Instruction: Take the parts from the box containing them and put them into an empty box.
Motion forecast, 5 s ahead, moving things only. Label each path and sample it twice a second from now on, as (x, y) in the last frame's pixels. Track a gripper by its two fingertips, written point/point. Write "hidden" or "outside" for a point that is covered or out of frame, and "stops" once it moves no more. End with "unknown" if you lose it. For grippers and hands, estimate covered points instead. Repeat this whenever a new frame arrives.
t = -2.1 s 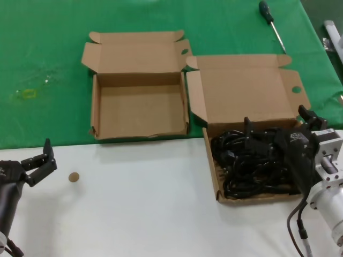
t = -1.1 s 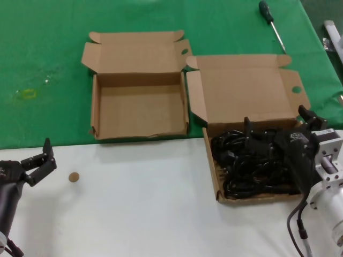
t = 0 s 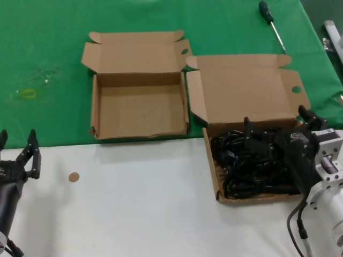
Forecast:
robot's left gripper: (5, 136)/(34, 134) (14, 134)/(27, 133) (18, 133)/(23, 133) stops
robot's right gripper: (249, 121)/(301, 110) (248, 120)/(300, 109) (248, 119)/(299, 101) (247, 127)/(286, 88) (247, 135)/(276, 88) (255, 144)/(282, 98) (270, 153)/(278, 98) (287, 168)/(273, 115) (285, 174)/(268, 127) (277, 169)/(266, 138) (275, 167)/(270, 153)

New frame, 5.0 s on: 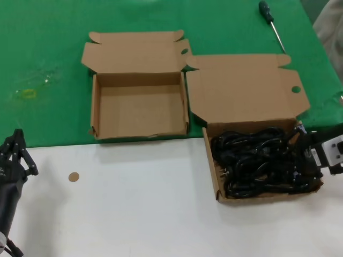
bundled black power cable: (262, 166) (261, 158) (258, 136) (233, 109) (187, 101) (142, 92) (134, 95) (137, 97) (140, 99) stops
robot's right gripper: (275, 167)/(270, 153) (273, 160)/(271, 153) (278, 139)/(276, 132) (241, 108)/(241, 100) (185, 95)/(184, 87) (143, 94)/(143, 87) (139, 97)/(138, 90) (145, 100)/(144, 91) (152, 100)/(150, 78) (166, 92)/(166, 54) (165, 99)/(170, 49)

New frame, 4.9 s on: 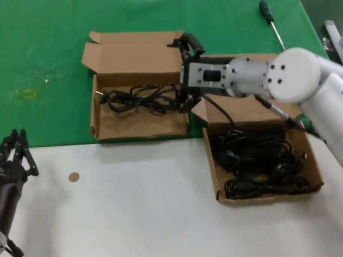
robot's left gripper: (18, 133)/(24, 133) (12, 134)/(29, 133) (2, 137)/(37, 135) outside/(46, 138) outside/(48, 139) stops
robot's right gripper: (167, 97)/(170, 49) (159, 104)/(174, 54) (162, 106)/(190, 62) (180, 108)/(220, 73) (210, 113)/(257, 89) (240, 121)/(291, 107) stops

